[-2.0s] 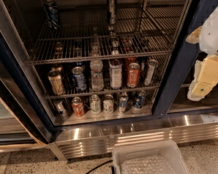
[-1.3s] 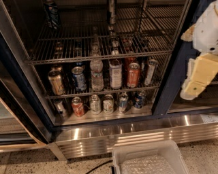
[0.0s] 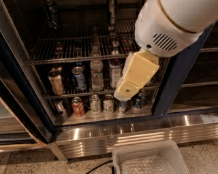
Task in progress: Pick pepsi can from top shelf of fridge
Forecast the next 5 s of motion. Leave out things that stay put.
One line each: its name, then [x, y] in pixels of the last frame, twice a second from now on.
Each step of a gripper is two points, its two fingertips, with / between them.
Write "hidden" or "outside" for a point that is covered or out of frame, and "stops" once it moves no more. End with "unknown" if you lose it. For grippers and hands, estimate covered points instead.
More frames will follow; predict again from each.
yellow two-finger gripper: [120, 98]/[140, 34] [118, 99]/[138, 36] [110, 101]/[127, 43] [103, 99]/[119, 48] [102, 93]/[119, 48] [99, 90]/[116, 46] [90, 83]/[108, 38] [84, 76]/[102, 34] [88, 65]/[105, 25] [96, 52]/[111, 14] [95, 46]/[110, 10]

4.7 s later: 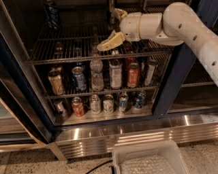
yellow two-finger gripper: [99, 48]/[114, 11] [93, 45]/[108, 9] [88, 42]/[102, 8] [81, 34]/[96, 2] [78, 31]/[93, 0] [75, 30]/[91, 0] [66, 30]/[85, 0] [58, 27]/[81, 0] [52, 24]/[75, 0] [47, 21]/[68, 0] [45, 20]/[64, 0]

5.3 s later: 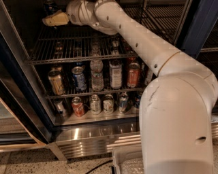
yellow two-finger gripper: [44, 21]/[62, 0] [42, 21]/[59, 0] [40, 21]/[57, 0] [39, 21]/[55, 0] [40, 20]/[55, 0] [39, 20]/[53, 0] [38, 20]/[50, 0] [40, 21]/[52, 0] [45, 21]/[56, 0] [44, 22]/[56, 0] [43, 22]/[54, 0]

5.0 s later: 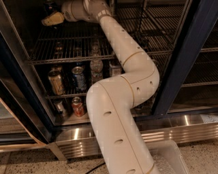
blue Pepsi can: [52, 15] [52, 15] [52, 15] [52, 15] [50, 15] [49, 15] [49, 15] [50, 14] [51, 12] [53, 8] [56, 4]
yellow two-finger gripper: [43, 22]/[54, 0] [41, 23]/[52, 0] [39, 24]/[49, 0] [38, 22]/[46, 1] [40, 17]/[44, 3] [41, 16]/[43, 5] [41, 16]/[44, 6] [42, 15]/[45, 5] [43, 11]/[46, 4] [45, 7]/[48, 2] [46, 2]/[50, 0]

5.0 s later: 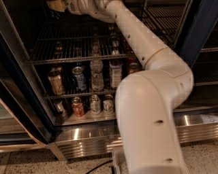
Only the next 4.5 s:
blue Pepsi can: [56, 4] [57, 8] [58, 13] [62, 16] [69, 17] [76, 16] [78, 13] [82, 21] [92, 30] [99, 35]
yellow two-finger gripper: [46, 2]/[50, 0] [48, 6]/[52, 1] [49, 10]/[53, 2] [52, 13]/[57, 4] [59, 15]/[64, 5] [65, 14]/[71, 4] [67, 12]/[73, 1] [72, 20]/[78, 9] [81, 28]/[88, 16] [89, 33]/[95, 21]

